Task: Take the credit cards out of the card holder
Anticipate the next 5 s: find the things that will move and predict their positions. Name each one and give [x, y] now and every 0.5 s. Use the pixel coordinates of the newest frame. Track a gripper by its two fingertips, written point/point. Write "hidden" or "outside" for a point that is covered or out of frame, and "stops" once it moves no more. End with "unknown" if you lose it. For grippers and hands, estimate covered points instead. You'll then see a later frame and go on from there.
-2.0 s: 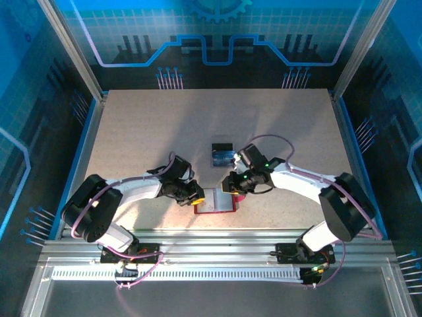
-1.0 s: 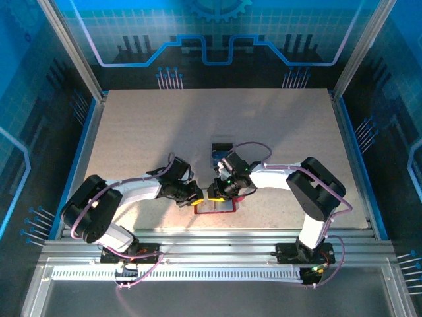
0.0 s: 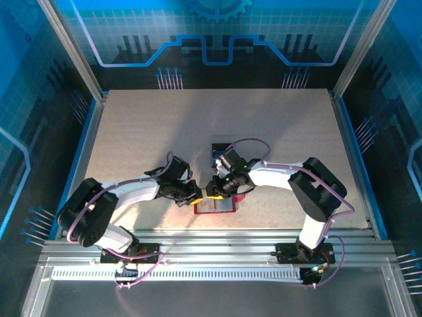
robot's right gripper: [207, 196]/[212, 197] [208, 198]/[213, 199] [210, 199]/[215, 200] [212, 199]/[216, 199] [212, 199]/[217, 199] [212, 198]/[217, 199] [214, 199]/[218, 199] [215, 198]/[219, 199] [215, 197]/[217, 198] [219, 198]/[219, 198] [219, 196]/[221, 197]

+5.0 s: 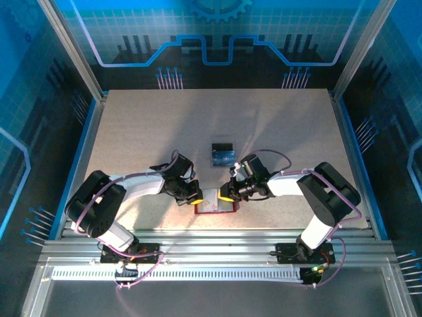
pink credit card: [211, 200] [211, 200] [211, 200] [211, 200] [212, 199] [220, 195] [227, 190] [233, 180] [236, 164] [230, 147] [226, 139]
robot's left gripper: [201, 201]/[201, 200] [201, 201]/[201, 200] [201, 201]/[201, 200] [201, 201]/[201, 201] [201, 201]/[201, 201] [200, 201]/[201, 201] [195, 201]/[198, 199] [194, 196]/[197, 195] [186, 200]/[190, 199] [180, 204]/[183, 202] [179, 204]/[182, 202]
robot's right gripper: [219, 196]/[221, 197] [217, 197]/[219, 198] [216, 197]/[218, 198] [216, 197]/[217, 198] [218, 197]/[218, 197] [225, 195]/[225, 195] [232, 190]/[233, 190] [237, 177]/[237, 177] [238, 162]/[239, 162] [232, 145]/[232, 145] [226, 134]/[226, 134]

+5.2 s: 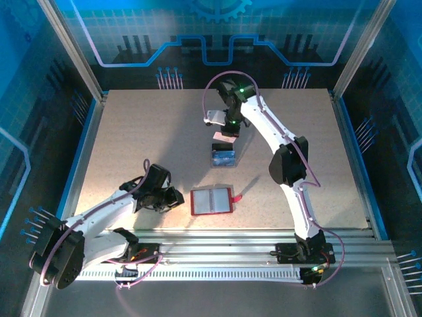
robot's right gripper: [225, 135]/[225, 135] [227, 136]/[227, 136] [223, 139]/[223, 139] [223, 138]/[223, 134] [224, 142]/[225, 134] [224, 146]/[226, 136] [224, 142]/[225, 132] [223, 133]/[226, 123] [222, 131]/[224, 120] [222, 135]/[224, 125] [221, 137]/[224, 126]

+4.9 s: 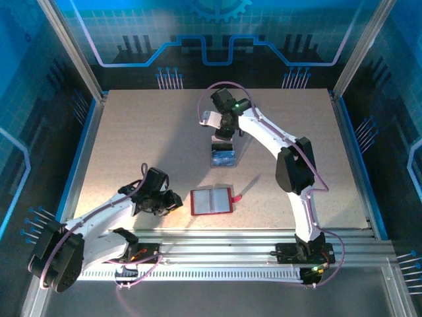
robot's left gripper: [177, 208]/[181, 205] [180, 206]/[184, 204] [186, 203]/[188, 202] [192, 198]/[192, 197] [193, 197]/[193, 197] [193, 197]/[193, 197] [192, 198]/[192, 198] [192, 198]/[192, 198] [191, 199]/[191, 199] [191, 200]/[191, 200] [197, 198]/[197, 198]
robot's right gripper: [222, 135]/[224, 125] [213, 157]/[217, 146] [211, 174]/[217, 166] [212, 185]/[221, 181] [205, 192]/[210, 191] [201, 198]/[207, 198] [200, 199]/[206, 199] [199, 201]/[205, 201] [201, 202]/[207, 202] stops

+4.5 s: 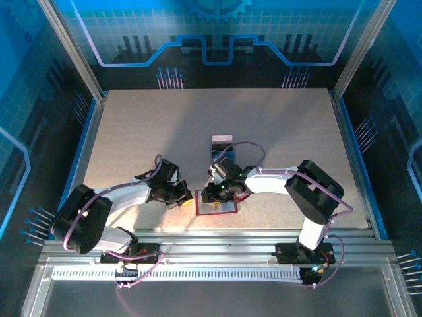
robot's left gripper: [191, 200]/[191, 200] [197, 198]/[197, 198] [199, 201]/[199, 201] [199, 201]/[199, 201] [199, 201]/[199, 201] [200, 197]/[204, 194] [201, 202]/[205, 199] [204, 202]/[207, 200] [207, 202]/[209, 200] [208, 200]/[211, 197] [211, 196]/[214, 193]
robot's right gripper: [204, 201]/[210, 201] [204, 200]/[209, 200] [204, 200]/[210, 201] [210, 201]/[217, 201] [212, 201]/[218, 202] [213, 201]/[219, 202] [214, 201]/[219, 202] [214, 201]/[220, 202] [215, 200]/[220, 201] [226, 192]/[233, 193] [251, 200]/[258, 201]

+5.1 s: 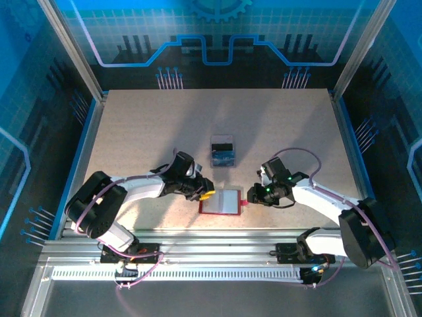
red card holder: [220, 202] [216, 201] [207, 202] [204, 202] [205, 202] [206, 201] [209, 201] [211, 200] stops
robot's left gripper: [211, 195]/[215, 192] [211, 194]/[215, 191] [209, 195]/[217, 189] [211, 199]/[219, 192] [215, 199]/[223, 192] [215, 197]/[224, 190] [208, 191]/[218, 186] [200, 194]/[209, 189] [195, 201]/[200, 198] [196, 202]/[198, 201] [196, 202]/[198, 201]
robot's right gripper: [249, 200]/[254, 201] [243, 198]/[244, 198] [234, 199]/[234, 200] [233, 198]/[233, 198] [233, 198]/[233, 198] [233, 194]/[234, 195] [239, 194]/[240, 194] [241, 190]/[246, 191] [222, 189]/[227, 189] [207, 195]/[212, 195] [206, 197]/[211, 198]

